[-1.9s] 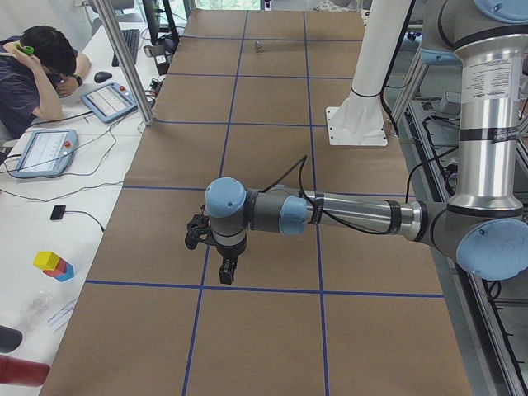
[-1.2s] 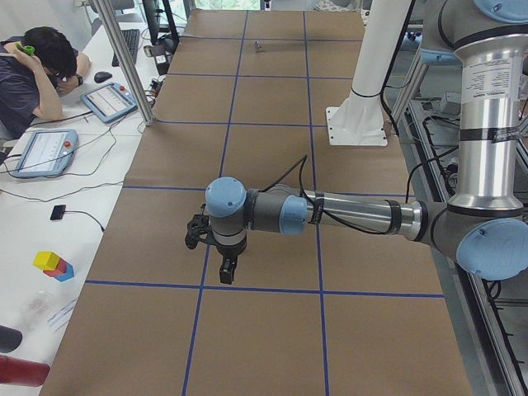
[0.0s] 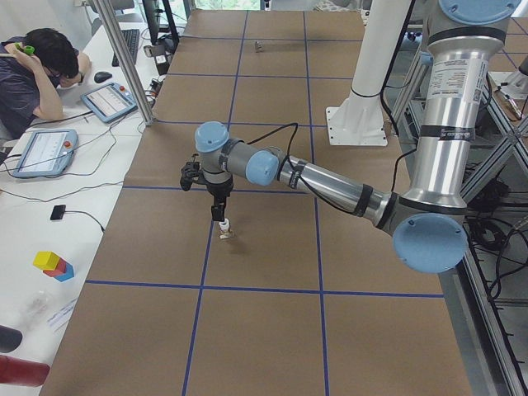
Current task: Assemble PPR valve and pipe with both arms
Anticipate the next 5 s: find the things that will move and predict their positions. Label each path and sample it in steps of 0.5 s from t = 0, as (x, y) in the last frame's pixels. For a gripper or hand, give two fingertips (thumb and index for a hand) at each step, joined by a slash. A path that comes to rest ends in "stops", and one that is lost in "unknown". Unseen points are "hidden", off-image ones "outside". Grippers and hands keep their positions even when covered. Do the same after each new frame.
white and brass PPR valve: (225, 229) (225, 229) (225, 229) (225, 229) (225, 229) (225, 229) (224, 218) (219, 187) (221, 159) (229, 133) (236, 108)
hand on the left: (16, 50)/(17, 44) (16, 50)/(17, 44) (16, 50)/(17, 44) (16, 50)/(17, 44) (18, 50)/(19, 43) (19, 49)/(20, 43) (20, 49)/(21, 43) (22, 49)/(24, 42) (23, 49)/(26, 42) (24, 48)/(28, 42) (26, 48)/(31, 42)
robot's left gripper: (221, 220)/(227, 197) (217, 228)/(224, 208) (217, 235)/(223, 215) (221, 232)/(226, 212) (223, 235)/(228, 215) (223, 235)/(227, 218) (224, 231)/(226, 221) (217, 205)/(219, 195) (226, 146)/(227, 138) (238, 111)/(238, 105) (235, 109)/(235, 103)

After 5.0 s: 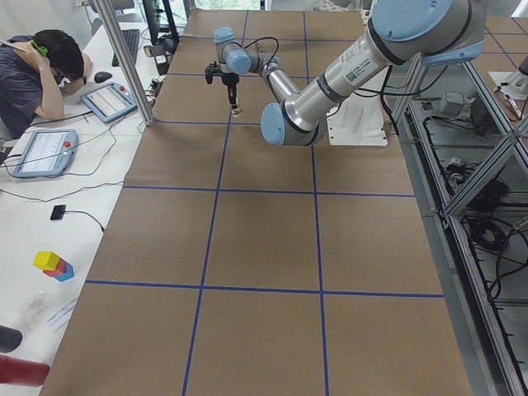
robot's left gripper: (235, 109)/(235, 103) (238, 114)/(239, 108) (240, 115)/(240, 109) (241, 115)/(242, 110) (242, 116)/(242, 111) (241, 116)/(242, 110) (241, 117)/(242, 106) (236, 113)/(237, 100) (234, 121)/(236, 107) stops
robot's right gripper: (263, 6)/outside (263, 6)/outside (263, 7)/(264, 1) (263, 7)/(264, 1) (263, 7)/(264, 2) (263, 7)/(265, 2) (264, 7)/(265, 2) (264, 8)/(265, 2) (261, 13)/(260, 7) (259, 27)/(255, 21) (259, 35)/(255, 29)

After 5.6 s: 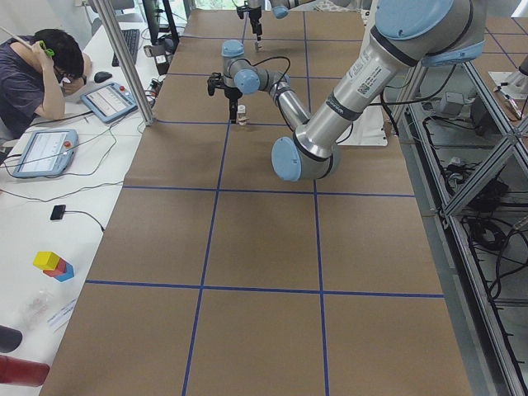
small metal pipe fitting: (258, 46) (258, 46) (258, 46) (258, 46) (258, 46) (258, 46) (258, 46) (258, 46) (258, 46) (255, 45) (246, 42)

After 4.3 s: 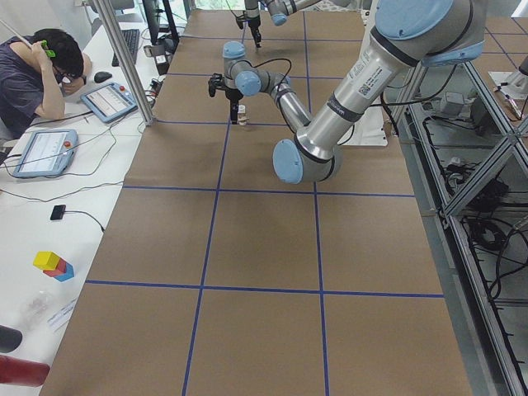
small metal pipe fitting: (258, 46) (250, 43) (241, 40) (233, 38) (235, 58) (238, 77) (240, 91) (241, 96) (241, 99) stops
robot's left gripper: (234, 124)/(235, 110) (234, 124)/(235, 110) (234, 125)/(236, 111) (223, 140)/(229, 126) (209, 179)/(220, 164) (205, 198)/(218, 183) (206, 203)/(218, 187) stops
robot's right gripper: (260, 48)/(258, 45) (258, 46)/(256, 44) (249, 39)/(248, 37) (233, 38)/(234, 36) (232, 56)/(233, 54) (238, 79)/(240, 76) (240, 93)/(242, 90) (243, 99)/(244, 95) stops

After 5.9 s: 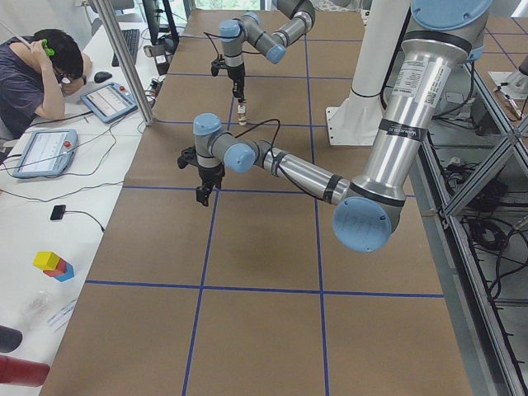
hand on the left: (34, 47)/(40, 40) (25, 49)/(29, 42) (17, 50)/(20, 43) (19, 51)/(22, 45) (23, 52)/(27, 46) (27, 51)/(38, 45) (30, 50)/(44, 45) stops

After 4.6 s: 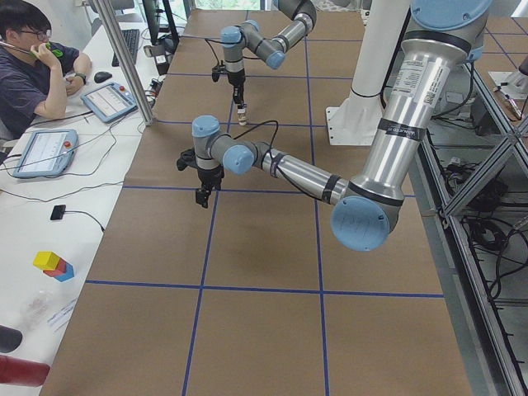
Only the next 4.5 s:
robot's left gripper: (206, 207)/(218, 191) (205, 207)/(217, 191) (205, 206)/(217, 190) (201, 205)/(213, 188) (197, 237)/(212, 215) (202, 270)/(218, 246) (204, 280)/(221, 255) (206, 287)/(222, 261) (206, 293)/(220, 266) (206, 293)/(220, 266)
robot's right gripper: (241, 109)/(242, 104) (240, 110)/(242, 101) (235, 91)/(239, 81) (235, 45)/(236, 36) (241, 19)/(241, 10) (256, 11)/(254, 3) (263, 12)/(263, 4) (264, 11)/(265, 3) stops

